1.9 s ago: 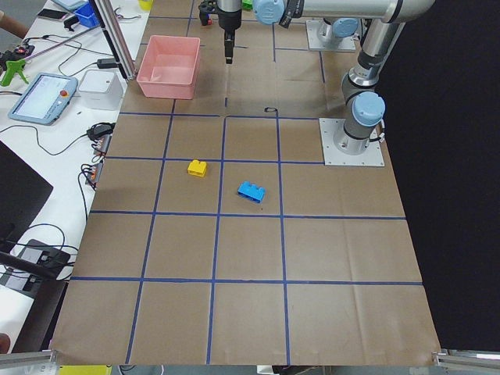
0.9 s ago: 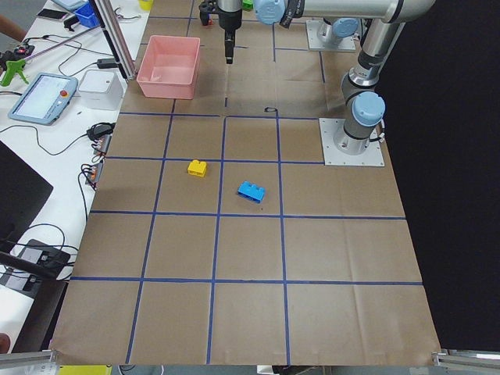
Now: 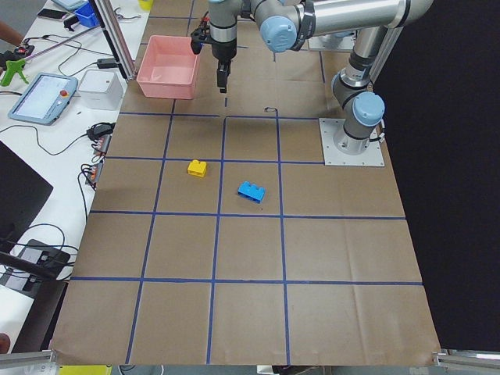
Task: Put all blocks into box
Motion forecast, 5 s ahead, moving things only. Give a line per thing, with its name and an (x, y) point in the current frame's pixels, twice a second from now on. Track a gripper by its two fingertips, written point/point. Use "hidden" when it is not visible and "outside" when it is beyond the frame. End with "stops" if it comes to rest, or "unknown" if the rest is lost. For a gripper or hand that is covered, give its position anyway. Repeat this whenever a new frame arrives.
robot's left gripper: (224, 92)/(227, 75) (235, 146)/(240, 124) (235, 172)/(246, 150) (235, 180)/(246, 160) (238, 189)/(247, 171) (239, 193)/(248, 175) (241, 194)/(250, 176) (242, 194)/(251, 176) (245, 195)/(254, 178) (245, 195)/(254, 179) (246, 197)/(254, 182)
robot's right gripper: outside outside outside outside outside (248, 2)/outside (249, 6)/outside stops

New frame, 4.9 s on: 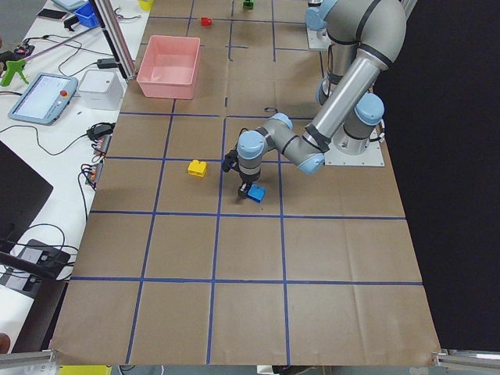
blue block: (252, 191) (251, 195) (250, 196) (249, 196) (232, 183) (213, 149) (195, 112) (180, 78) (172, 59) (174, 63) (176, 74)
green block: (248, 4) hidden hidden hidden (172, 27) hidden hidden hidden (173, 76) stops
robot's left gripper: (246, 195)/(254, 180) (247, 202)/(254, 189) (248, 203)/(254, 191) (247, 202)/(253, 190) (230, 192)/(237, 180) (206, 160)/(213, 147) (194, 122)/(197, 109) (177, 86)/(177, 74) (174, 63)/(172, 53) (177, 71)/(175, 62) (174, 72)/(172, 59)
robot's right gripper: (248, 7)/(249, 1) (246, 1)/outside outside outside (180, 26)/(174, 20) (171, 45)/(163, 38) (173, 34)/(164, 25) outside (200, 3)/outside (205, 20)/(204, 11) (209, 28)/(208, 20)

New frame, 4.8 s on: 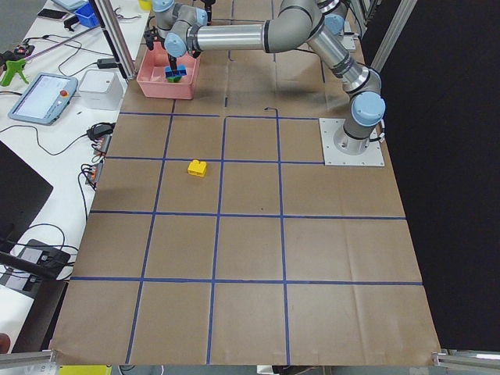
blue block: (175, 72) (179, 78) (181, 82) hidden hidden hidden hidden hidden (181, 82) stops
yellow block: (197, 168) (197, 168) (197, 168) (197, 168) (197, 168) (197, 168) (197, 168) (197, 168) (195, 167) (191, 163) (187, 147)
red block: (205, 21) hidden hidden hidden hidden (198, 9) (191, 36) (183, 62) (179, 79) stops
robot's left gripper: (175, 73)/(174, 63) (170, 63)/(167, 48) (171, 64)/(170, 48) (184, 102)/(188, 83) (194, 143)/(201, 124) (199, 156)/(207, 138) (195, 166)/(204, 149) (194, 172)/(203, 156) (195, 174)/(203, 159) (193, 174)/(199, 163) (185, 158)/(191, 147)
robot's right gripper: (208, 27)/(207, 18) (208, 26)/(208, 22) (208, 25)/(208, 21) (205, 15)/(205, 11) (204, 3)/outside (200, 16)/(201, 12) (184, 42)/(185, 40) (173, 45)/(173, 42) (180, 40)/(179, 33) (209, 21)/(208, 13) outside

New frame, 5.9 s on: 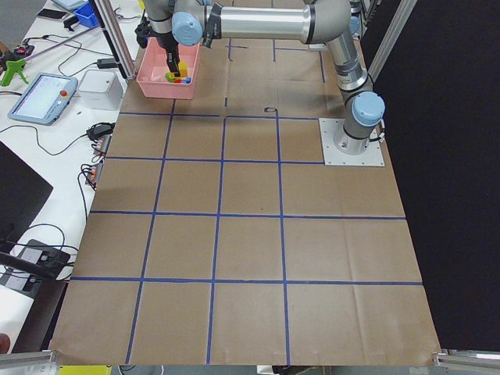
yellow block: (179, 70) (173, 69) (169, 68) hidden hidden hidden hidden hidden hidden hidden hidden
robot's left gripper: (179, 76)/(178, 65) (172, 61)/(170, 52) (170, 74)/(168, 65) (168, 69)/(167, 55) (179, 63)/(181, 47) (218, 63)/(220, 47) (230, 64)/(233, 47) stops

